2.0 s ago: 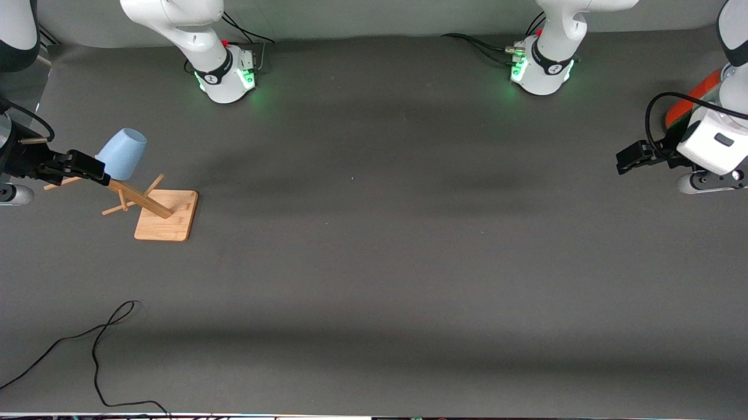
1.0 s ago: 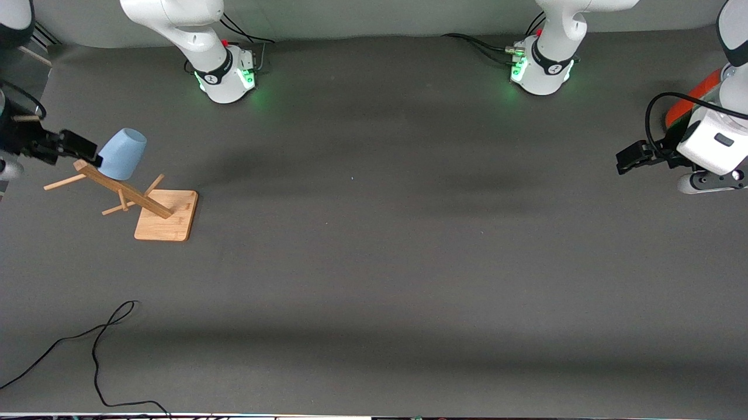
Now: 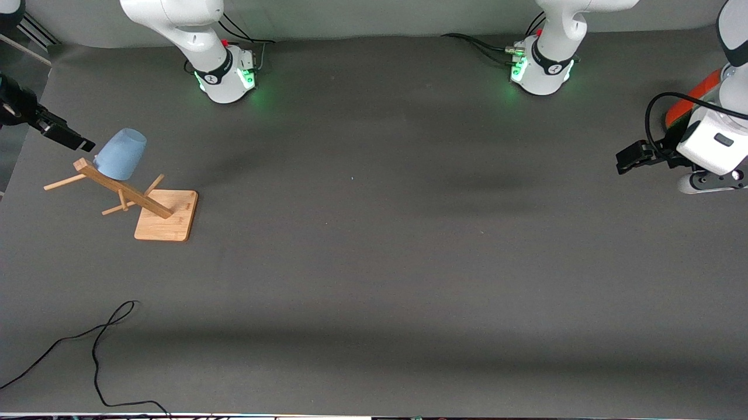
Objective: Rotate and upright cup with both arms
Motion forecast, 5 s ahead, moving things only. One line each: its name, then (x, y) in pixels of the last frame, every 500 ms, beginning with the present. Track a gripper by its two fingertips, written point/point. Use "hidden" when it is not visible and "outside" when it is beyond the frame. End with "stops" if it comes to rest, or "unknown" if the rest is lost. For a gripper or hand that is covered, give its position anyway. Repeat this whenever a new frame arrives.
light blue cup: (122, 154) (122, 154) (123, 154) (124, 155) (128, 147) (183, 119) (292, 124) (343, 149) (386, 176) (415, 195) (418, 198)
robot's right gripper: (65, 127)/(91, 148) (96, 143)/(117, 165) (105, 149)/(126, 171) (110, 153)/(127, 172) (113, 145)/(130, 165) (168, 114)/(184, 137) (276, 111)/(287, 138) (369, 149)/(373, 176) (397, 176)/(397, 201) (405, 184)/(406, 207) (406, 184)/(406, 210)

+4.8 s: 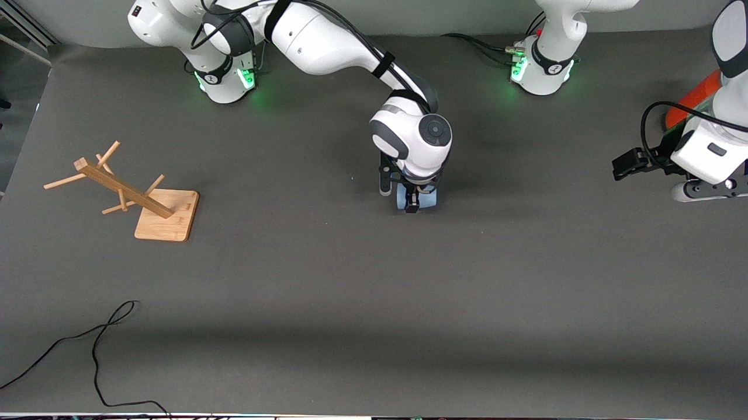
robot's left gripper: (617, 176)/(664, 171) (617, 176)/(664, 171) (617, 176)/(663, 171) (616, 176)/(663, 171) (616, 176)/(662, 171) (600, 173)/(646, 170) (580, 167)/(627, 166) (456, 166)/(498, 156) (377, 181)/(406, 170) (383, 193)/(409, 188) (394, 201)/(417, 201)
robot's right gripper: (406, 184)/(407, 208) (405, 184)/(406, 212) (408, 185)/(408, 212) (392, 155)/(396, 188) (263, 148)/(285, 185) (123, 161)/(161, 187) (71, 178)/(110, 191) (50, 197)/(94, 196) stops

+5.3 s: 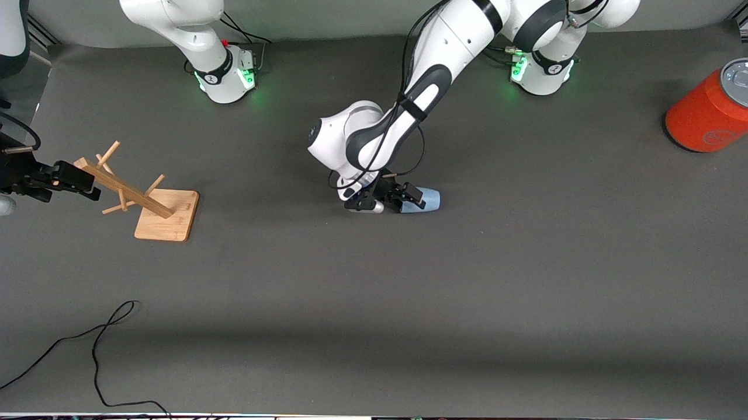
light blue cup: (420, 199) (419, 201) (418, 201) (433, 198) (441, 202) (422, 212) (407, 213) (402, 210) stops
robot's left gripper: (401, 205)/(423, 206) (411, 208)/(418, 209) (421, 205)/(423, 205) (468, 199)/(472, 199) (456, 203)/(459, 202) (437, 217)/(440, 216) (419, 215)/(422, 214) (412, 210)/(418, 208) (400, 219)/(428, 206) (445, 226)/(482, 212) (579, 238)/(624, 231)

